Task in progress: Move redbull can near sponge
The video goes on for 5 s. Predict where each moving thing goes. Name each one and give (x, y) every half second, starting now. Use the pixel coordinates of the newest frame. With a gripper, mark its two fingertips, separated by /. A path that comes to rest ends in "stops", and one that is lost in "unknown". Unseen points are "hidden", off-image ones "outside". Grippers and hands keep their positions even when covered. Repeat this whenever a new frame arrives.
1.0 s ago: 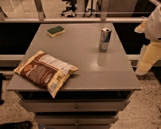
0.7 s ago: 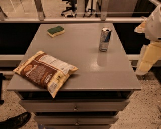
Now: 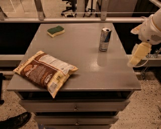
silver and blue Red Bull can: (105, 40) (105, 40) (105, 40) (105, 40) (105, 39) (108, 36) (110, 32) (106, 31) (93, 29) (78, 26) (69, 26)
robot gripper: (130, 65)/(132, 31) (120, 58)/(126, 30) (111, 50)/(120, 27) (104, 46)/(114, 28) (99, 40)/(105, 31) (102, 35)/(105, 31) (105, 31)/(107, 26) (100, 30)/(103, 26) (89, 28)/(91, 23) (73, 25)/(76, 21) (64, 25)/(67, 21)

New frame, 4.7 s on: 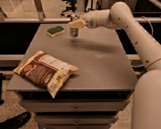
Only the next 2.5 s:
silver and blue Red Bull can: (74, 26) (67, 26) (63, 26) (61, 27) (60, 27) (59, 27)
robot gripper: (69, 25)/(72, 20) (61, 25)/(64, 21) (58, 26)/(60, 22) (56, 26)/(59, 22) (56, 28)/(62, 20) (57, 31)/(69, 18)

